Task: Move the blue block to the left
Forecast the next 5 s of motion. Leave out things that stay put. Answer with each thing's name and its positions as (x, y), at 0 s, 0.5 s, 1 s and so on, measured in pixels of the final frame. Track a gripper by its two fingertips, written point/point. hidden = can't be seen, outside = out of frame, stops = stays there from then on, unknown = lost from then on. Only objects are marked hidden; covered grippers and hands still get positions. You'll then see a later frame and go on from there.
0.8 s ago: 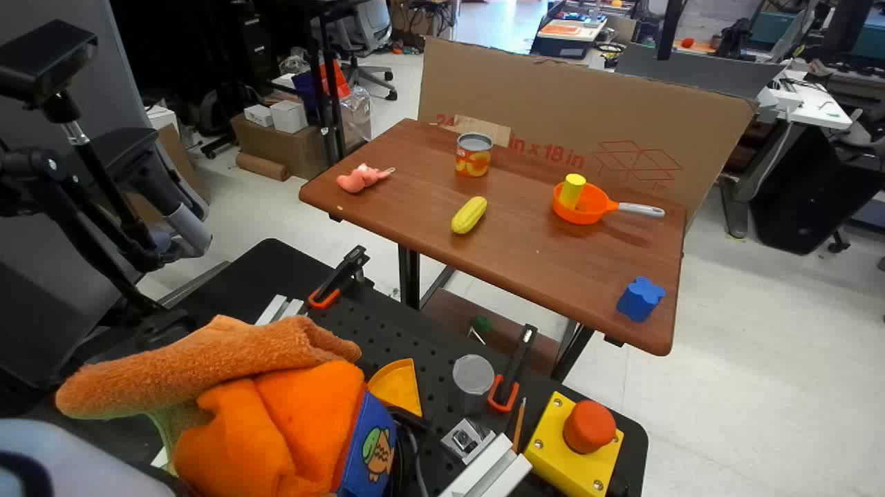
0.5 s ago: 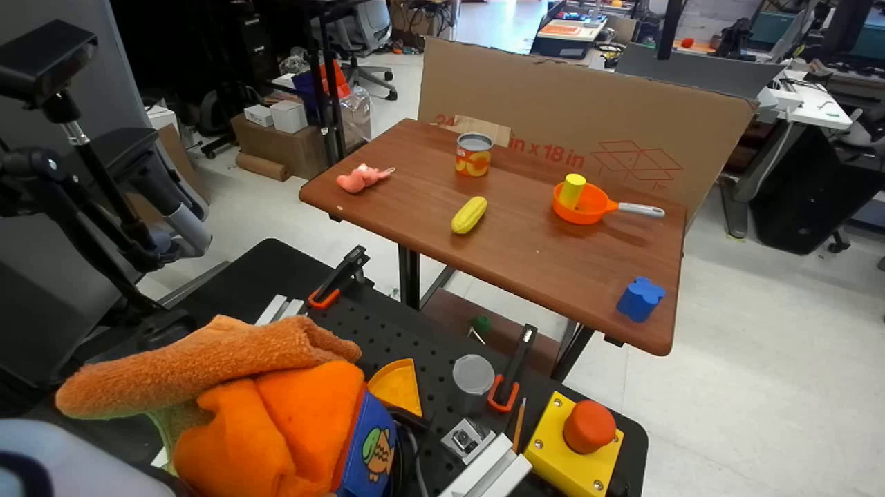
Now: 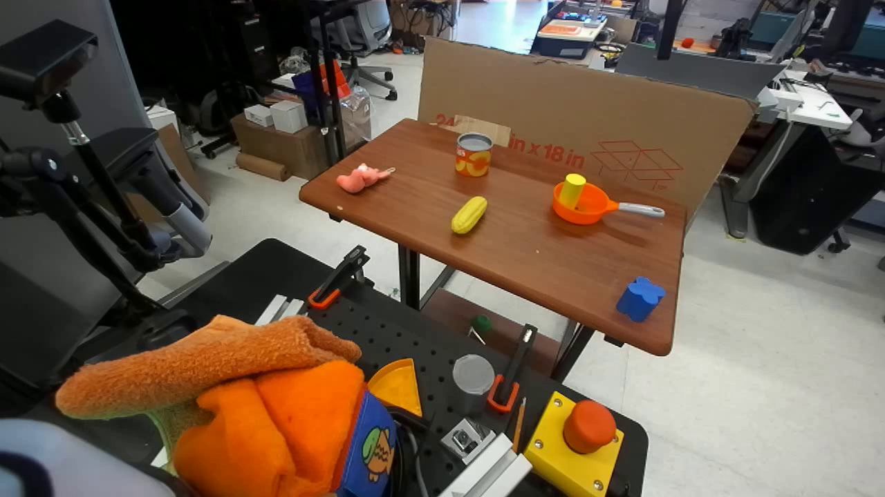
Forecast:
blue block: (640, 300) (640, 300) (640, 300) (640, 300) (640, 300) (640, 300) (632, 294) (602, 273) (572, 253) (543, 241) (539, 247)
gripper: (838, 52)/(676, 60) (766, 89)/(634, 91) (692, 157)/(595, 149) (721, 228)/(628, 215) (743, 272)/(649, 257) (706, 301)/(624, 288) (679, 314)/(613, 303) (662, 315)/(626, 309) (608, 278)/(577, 273) (552, 256)/(524, 250) (555, 260)/(514, 250)

